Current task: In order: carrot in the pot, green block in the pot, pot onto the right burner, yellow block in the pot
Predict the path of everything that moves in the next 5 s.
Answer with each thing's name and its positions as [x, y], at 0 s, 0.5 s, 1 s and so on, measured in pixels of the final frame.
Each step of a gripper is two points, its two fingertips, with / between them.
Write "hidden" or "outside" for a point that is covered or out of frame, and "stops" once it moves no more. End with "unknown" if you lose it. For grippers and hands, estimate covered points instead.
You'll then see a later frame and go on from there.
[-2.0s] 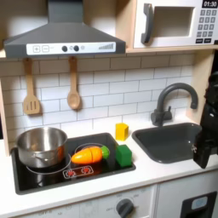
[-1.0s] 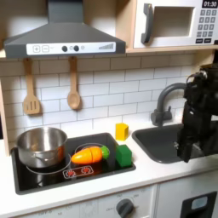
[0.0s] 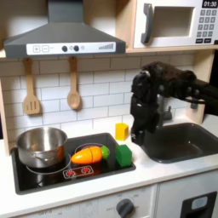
orange toy carrot: [91, 155] [91, 155] [91, 155] [91, 155] [91, 155] [91, 155] [91, 156] [90, 158] [91, 158] [95, 140] [86, 130]
gripper: [138, 144]/[148, 132] [117, 139]/[123, 127] [113, 154]/[112, 141] [109, 162]/[104, 149] [97, 160]/[94, 148] [94, 161]/[91, 149] [92, 162]/[89, 150] [89, 169]/[86, 157] [88, 167]/[87, 158] [91, 147]/[93, 138] [80, 131]/[83, 122]

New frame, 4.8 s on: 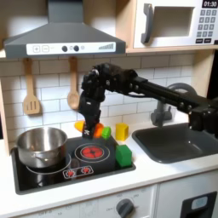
orange toy carrot: [93, 129] [76, 131] [61, 137] [48, 138] [45, 141] [44, 146] [43, 151] stops
gripper: [86, 137]/[89, 128] [70, 136]/[73, 127] [55, 146]/[59, 137] [41, 146]/[45, 137] [38, 143]/[43, 134] [38, 144]/[46, 132] [52, 132]/[61, 121] [74, 134]/[84, 124] [90, 141]/[102, 132] [106, 146]/[120, 138] [115, 151]/[130, 143]

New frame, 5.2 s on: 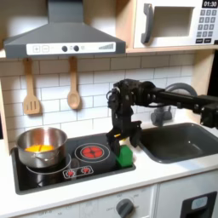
orange toy carrot: [43, 151] [43, 151] [43, 151] [43, 151] [43, 151] [43, 151] [43, 151] [43, 151] [45, 145] stops
green block: [124, 156] [124, 156] [122, 157] [99, 130] [82, 127] [69, 124] [60, 122] [54, 126] [48, 149] [42, 149] [43, 148]
gripper: [117, 153]/[131, 146] [116, 163]/[131, 156] [116, 163]/[124, 159] [91, 135]/[99, 131] [76, 133]/[84, 129] [63, 132]/[70, 127] [53, 129]/[61, 125] [45, 133]/[53, 127] [42, 142]/[55, 132] [46, 146]/[60, 137] [53, 141]/[68, 132]

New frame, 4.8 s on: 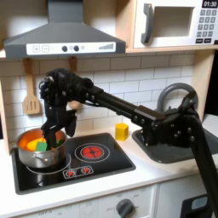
orange toy carrot: [45, 145] [45, 145] [45, 145] [45, 145] [43, 147] [41, 151] [46, 150] [55, 147] [63, 145] [71, 142] [79, 141]
green block: [43, 148] [43, 148] [42, 148] [41, 148] [43, 150] [46, 153] [52, 153] [61, 149] [69, 147] [77, 145] [84, 142]
steel pot: [42, 147] [42, 147] [42, 147] [42, 147] [42, 150] [42, 154] [47, 153] [57, 150] [65, 148] [73, 145] [81, 143]
gripper: [52, 144]/[66, 135] [53, 140]/[69, 131] [53, 145]/[68, 136] [55, 145]/[71, 137] [61, 150]/[68, 146] [65, 148]/[66, 147] [70, 145]/[71, 145] [80, 143]/[81, 143] [90, 142]/[90, 141] [96, 140]/[97, 140] [103, 139]/[104, 138]

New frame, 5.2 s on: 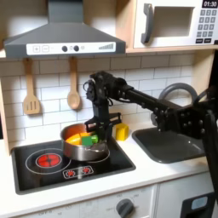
orange toy carrot: [82, 140] [89, 139] [92, 139] [92, 139] [92, 139] [92, 139] [92, 139] hidden hidden hidden [85, 140]
green block: [87, 141] [94, 141] [96, 141] [96, 141] [96, 141] [96, 141] [96, 141] hidden hidden hidden [97, 144]
steel pot: [84, 142] [91, 141] [94, 141] [94, 141] [94, 141] [94, 141] [94, 141] [96, 138] [99, 133] [95, 138] [89, 144]
gripper: [106, 138]/[106, 138] [112, 138]/[112, 137] [112, 132]/[120, 129] [109, 121]/[125, 116] [119, 122]/[134, 117] [125, 128]/[140, 123] [125, 135]/[140, 130] [123, 137]/[137, 133] [123, 141]/[138, 136] [123, 141]/[137, 136] [118, 131]/[133, 126]

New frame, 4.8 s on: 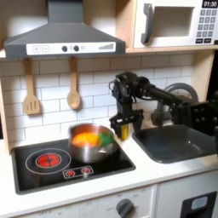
orange toy carrot: [90, 139] [81, 141] stops
green block: [105, 141] [88, 146] stops
steel pot: [92, 143] [85, 144] stops
yellow block: [122, 131] [122, 131] [122, 131] [122, 131] [122, 131] [122, 131] [122, 131] [121, 131] [121, 130] [117, 120] [105, 116]
gripper: [120, 136]/[134, 131] [118, 130]/[133, 125] [118, 134]/[133, 129] [119, 140]/[134, 135] [119, 144]/[134, 139] [118, 143]/[133, 139] [116, 141]/[131, 137] [113, 137]/[128, 133] [114, 136]/[125, 132] [111, 125]/[122, 122] [98, 120]/[109, 115]

